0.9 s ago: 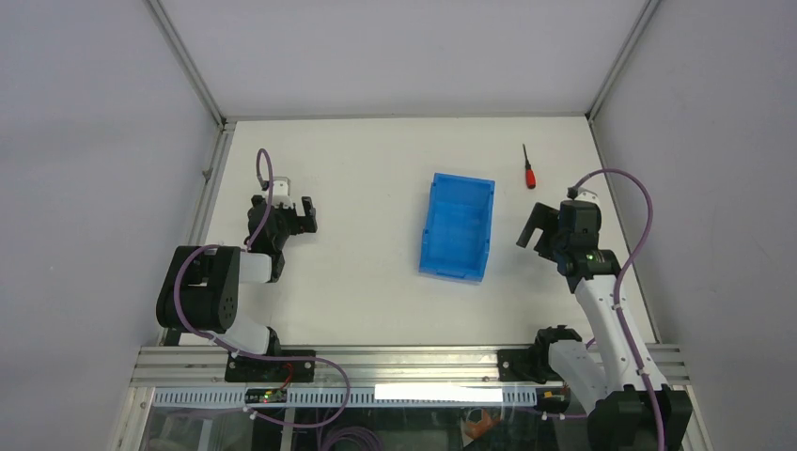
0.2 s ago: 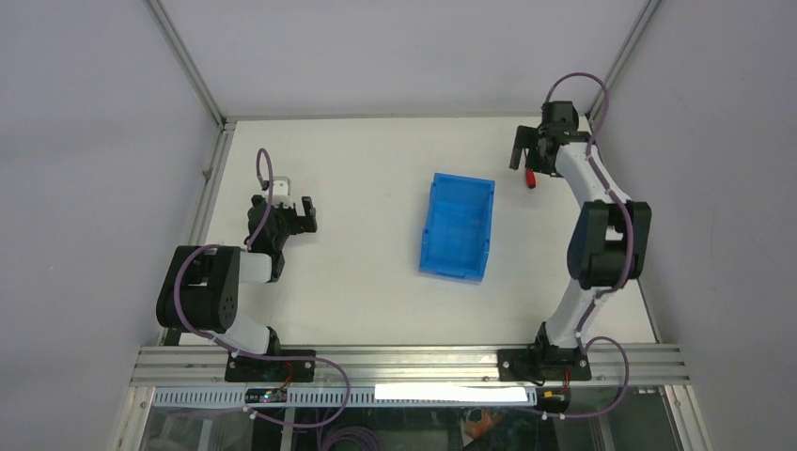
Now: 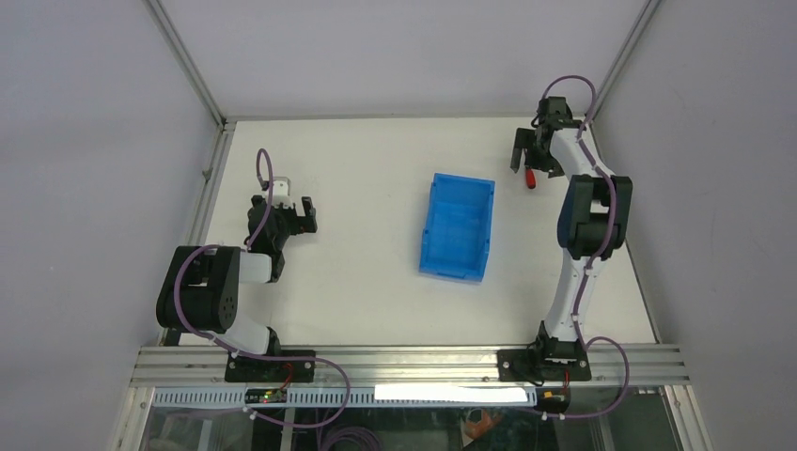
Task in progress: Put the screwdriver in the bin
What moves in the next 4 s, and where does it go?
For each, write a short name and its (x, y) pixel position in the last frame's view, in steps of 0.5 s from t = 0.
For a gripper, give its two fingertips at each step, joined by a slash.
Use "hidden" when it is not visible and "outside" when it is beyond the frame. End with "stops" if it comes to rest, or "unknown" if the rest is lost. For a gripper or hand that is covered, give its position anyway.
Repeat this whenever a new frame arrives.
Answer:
red-handled screwdriver: (528, 166) (528, 166) (532, 158) (511, 146) hidden hidden (452, 233) stops
robot's right gripper: (518, 170)/(549, 175) (522, 181)/(539, 184) (532, 176)/(537, 176) (520, 160)/(526, 161) (460, 213)/(466, 213) (451, 243)/(457, 243) (449, 244)/(461, 245) (438, 218)/(474, 220) (515, 203)/(553, 213)

